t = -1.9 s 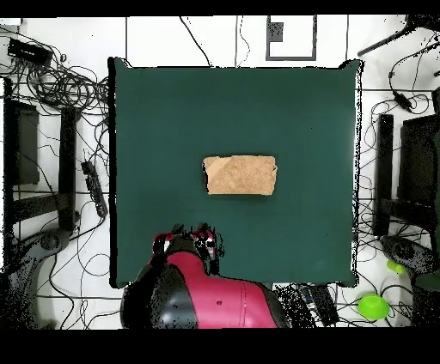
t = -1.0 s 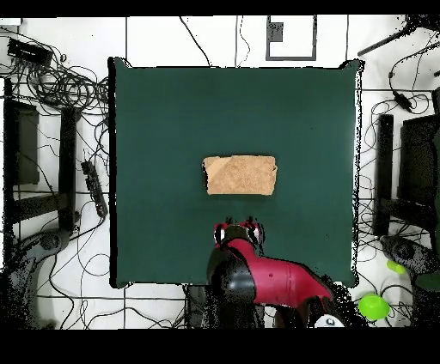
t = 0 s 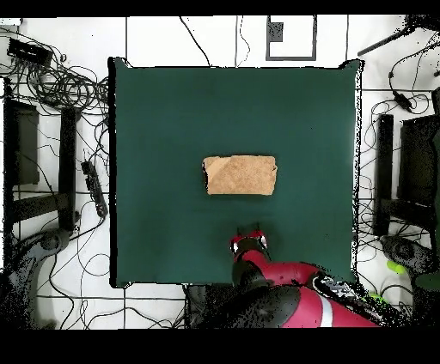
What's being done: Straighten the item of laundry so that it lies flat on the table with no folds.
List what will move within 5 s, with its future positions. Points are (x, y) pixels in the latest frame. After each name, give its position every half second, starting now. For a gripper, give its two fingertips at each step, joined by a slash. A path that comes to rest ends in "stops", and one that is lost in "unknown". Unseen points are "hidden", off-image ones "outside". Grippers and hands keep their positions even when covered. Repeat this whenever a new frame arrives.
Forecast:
gripper: (242, 229)/(254, 226) (242, 229)/(254, 225) (242, 229)/(253, 225) (242, 228)/(253, 224) (242, 227)/(254, 223) (242, 226)/(254, 223) (241, 225)/(254, 222) (248, 215)/(261, 212) (250, 206)/(264, 204) (249, 205)/(263, 203) (252, 213)/(265, 211)

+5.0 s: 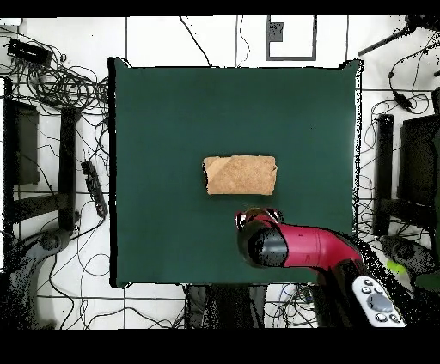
gripper: (250, 211)/(263, 210) (258, 216)/(270, 216) (258, 219)/(270, 220) (259, 218)/(270, 219) (259, 218)/(270, 218) (259, 219)/(270, 218) (259, 219)/(270, 217) (259, 218)/(270, 216) (258, 197)/(269, 195) (258, 182)/(269, 179) (271, 170)/(271, 170)

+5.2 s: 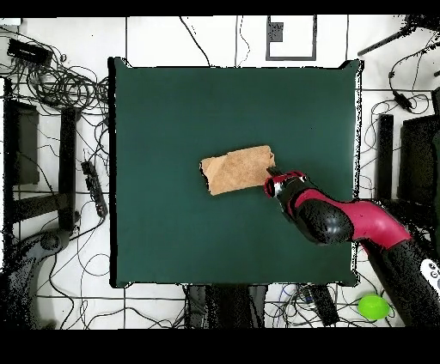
gripper: (272, 168)/(272, 168) (267, 166)/(267, 166) (248, 169)/(259, 166) (247, 168)/(258, 165) (251, 170)/(263, 167) (266, 169)/(278, 166) (268, 163)/(280, 161) (257, 165)/(269, 163) (250, 167)/(261, 166) (251, 166)/(261, 165) (254, 166)/(255, 166)

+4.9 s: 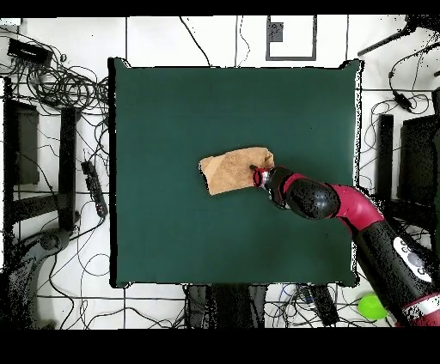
tan towel: (237, 170) (237, 170) (236, 171) (231, 177) (226, 186) (220, 192) (214, 196) (203, 205) (179, 216) (163, 223) (161, 223)
gripper: (254, 166)/(255, 166) (256, 166)/(256, 166) (255, 168)/(255, 168) (249, 175)/(249, 175) (244, 185)/(244, 185) (237, 191)/(237, 191) (229, 196)/(229, 196) (208, 207)/(209, 207) (186, 220)/(186, 220) (174, 226)/(174, 225) (174, 226)/(174, 226)

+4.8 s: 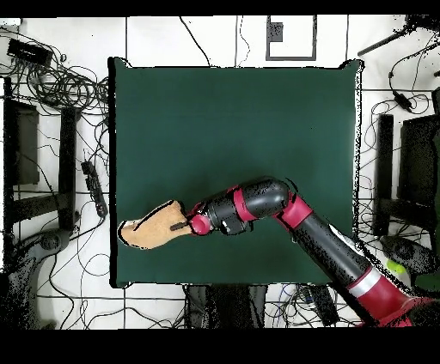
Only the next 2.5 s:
tan towel: (161, 224) (162, 220) (160, 216) (166, 223) (195, 266) (221, 308)
gripper: (173, 227)/(173, 226) (174, 222)/(175, 222) (168, 217)/(168, 216) (174, 230)/(174, 229) (205, 272)/(204, 271) outside

